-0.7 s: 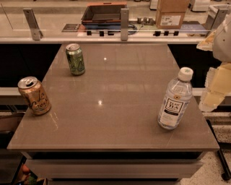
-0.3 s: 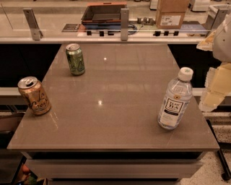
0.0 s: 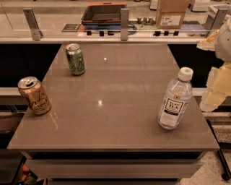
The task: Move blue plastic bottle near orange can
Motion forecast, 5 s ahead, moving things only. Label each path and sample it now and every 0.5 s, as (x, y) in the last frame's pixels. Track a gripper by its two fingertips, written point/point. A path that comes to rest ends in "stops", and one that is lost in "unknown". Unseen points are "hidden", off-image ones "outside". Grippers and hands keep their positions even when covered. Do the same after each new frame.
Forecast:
clear plastic tea bottle: (175, 100) (175, 100) (175, 100) (175, 100) (175, 100) (175, 100) (175, 100) (174, 100) (173, 99) (161, 94) (139, 92)
cream two-finger robot gripper: (197, 46)/(202, 108) (200, 49)/(205, 111) (202, 54)/(205, 115) (196, 60)/(197, 117) (187, 69)/(189, 121) (180, 78)/(180, 121) (175, 86)/(171, 108) (174, 86)/(169, 107) (172, 86)/(167, 106) (160, 81)/(154, 100) (137, 80)/(132, 98)

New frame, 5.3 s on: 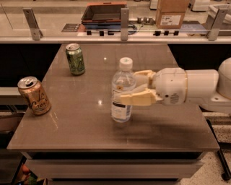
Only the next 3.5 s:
clear plastic tea bottle: (123, 91) (100, 91) (83, 89) (71, 92) (66, 92) (64, 92) stops
cream two-finger robot gripper: (121, 79)/(115, 98) (98, 79)/(91, 98) (79, 77)/(72, 95) (66, 79)/(60, 97) (60, 80)/(55, 97) (58, 80)/(53, 97) (58, 80)/(52, 98) (57, 79)/(52, 99)

